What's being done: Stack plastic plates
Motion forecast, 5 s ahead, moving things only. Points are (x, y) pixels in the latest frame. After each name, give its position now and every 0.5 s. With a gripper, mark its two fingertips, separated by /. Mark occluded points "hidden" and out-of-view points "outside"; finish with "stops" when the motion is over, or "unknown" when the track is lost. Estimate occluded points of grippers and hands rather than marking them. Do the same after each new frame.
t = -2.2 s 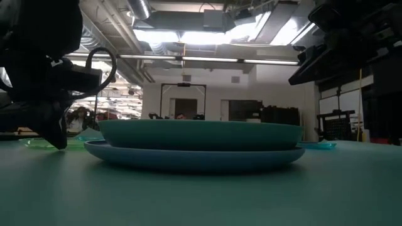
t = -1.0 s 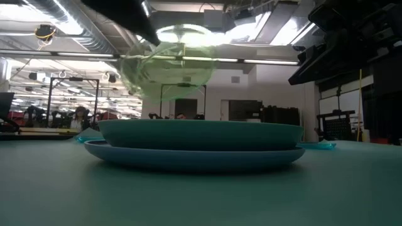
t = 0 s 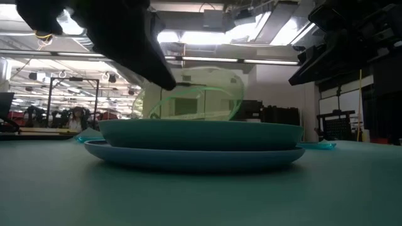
translucent green plate: (188, 102) (187, 113) hidden hidden hidden hidden hidden hidden hidden hidden hidden
robot's left gripper: (175, 86)/(175, 86) (175, 97)/(174, 97) (172, 99)/(168, 100) (154, 53)/(150, 51) (117, 84)/(116, 87) (99, 105)/(99, 108) (100, 118)/(99, 122) (99, 131)/(97, 134) (96, 134)/(94, 138) (99, 137)/(97, 141) (100, 141)/(99, 143)
robot's right gripper: (300, 76)/(292, 80) (300, 77)/(292, 80) (300, 77)/(292, 80) (300, 77)/(292, 80) (299, 101)/(291, 102) (298, 106)/(289, 105) (298, 104)/(288, 102) (300, 105)/(289, 103) (301, 111)/(291, 108) stops

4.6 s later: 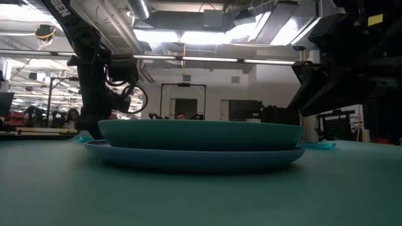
translucent blue plate: (103, 139) (103, 139) (113, 137) hidden (186, 75) (196, 78) (191, 84) (190, 120) (191, 129) hidden hidden
robot's left gripper: (101, 139)/(99, 142) (100, 142)/(99, 143) (114, 136)/(114, 136) (148, 110)/(148, 110) (172, 75)/(172, 75) (187, 72)/(187, 72) (176, 71)/(176, 72) (168, 117)/(168, 118) (169, 123)/(165, 125) (173, 65)/(169, 63) (200, 42)/(198, 35)
robot's right gripper: (301, 111)/(291, 108) (301, 111)/(291, 108) (300, 109)/(290, 106) (299, 109)/(290, 106) (299, 109)/(290, 106) (309, 99)/(297, 100) (311, 93)/(299, 95) (308, 89)/(297, 92) (308, 89)/(297, 92) (297, 85)/(290, 86) (300, 89)/(297, 88)

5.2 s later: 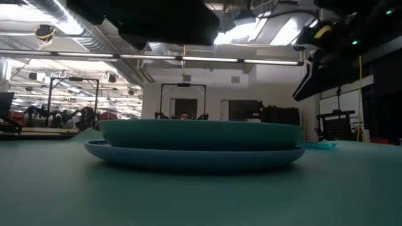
translucent blue plate: (307, 145) (307, 145) (307, 145) (307, 145) (307, 145) (307, 145) (298, 144) (291, 144) hidden (236, 104) (228, 91)
robot's left gripper: (215, 39)/(216, 30) (208, 15)/(207, 2) (207, 7)/outside (206, 12)/outside (206, 14)/(205, 2) (206, 16)/(205, 4) (206, 16)/(205, 4) (206, 16)/(205, 4) (195, 9)/(195, 0) outside outside
robot's right gripper: (297, 97)/(296, 95) (294, 112)/(296, 110) (298, 139)/(302, 136) (298, 143)/(301, 140) (291, 143)/(295, 141) (289, 148)/(293, 145) (291, 147)/(291, 147) (275, 135)/(275, 135) (264, 119)/(264, 119) (260, 103)/(260, 103) (266, 65)/(266, 65)

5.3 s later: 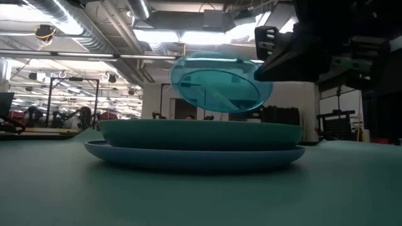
translucent blue plate: (222, 82) (198, 94) (197, 106) (196, 118) (196, 125) hidden hidden hidden hidden hidden hidden
robot's right gripper: (259, 73)/(259, 73) (234, 83)/(234, 83) (229, 110)/(229, 110) (225, 108)/(224, 108) (231, 94)/(219, 93) (260, 53)/(249, 56) (247, 98)/(243, 96) (238, 134)/(234, 128) (227, 145)/(223, 138) (221, 147)/(219, 141) (221, 146)/(220, 145)

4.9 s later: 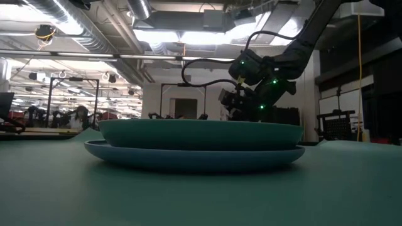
translucent orange plate: hidden hidden (210, 109) (203, 99) (195, 104) (191, 119) (193, 123) hidden hidden hidden hidden
robot's left gripper: outside outside outside outside outside outside outside outside (226, 45)/(226, 42) (192, 44)/(191, 41) (142, 51)/(141, 47)
robot's right gripper: (221, 146)/(220, 146) (223, 129)/(223, 129) (220, 100)/(220, 100) (226, 83)/(226, 83) (239, 104)/(239, 104) (229, 114)/(229, 114) (236, 91)/(223, 88) (292, 21)/(275, 26) (315, 52)/(305, 54) (320, 56)/(314, 60) (317, 55)/(317, 55)

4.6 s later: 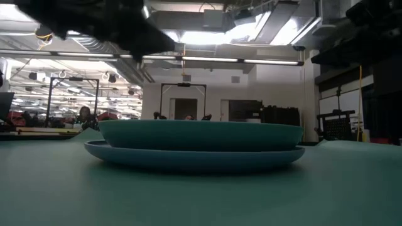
robot's left gripper: (179, 47)/(179, 43) (136, 49)/(135, 45) (117, 55)/(116, 50) (115, 56)/(113, 52) (107, 51)/(104, 46) (105, 54)/(103, 49) stops
robot's right gripper: (320, 56)/(315, 59) (318, 54)/(317, 55) (330, 39)/(330, 39) (328, 60)/(328, 60) (324, 59)/(324, 59) (316, 64)/(316, 64) (317, 55)/(317, 55) (315, 66)/(315, 66) stops

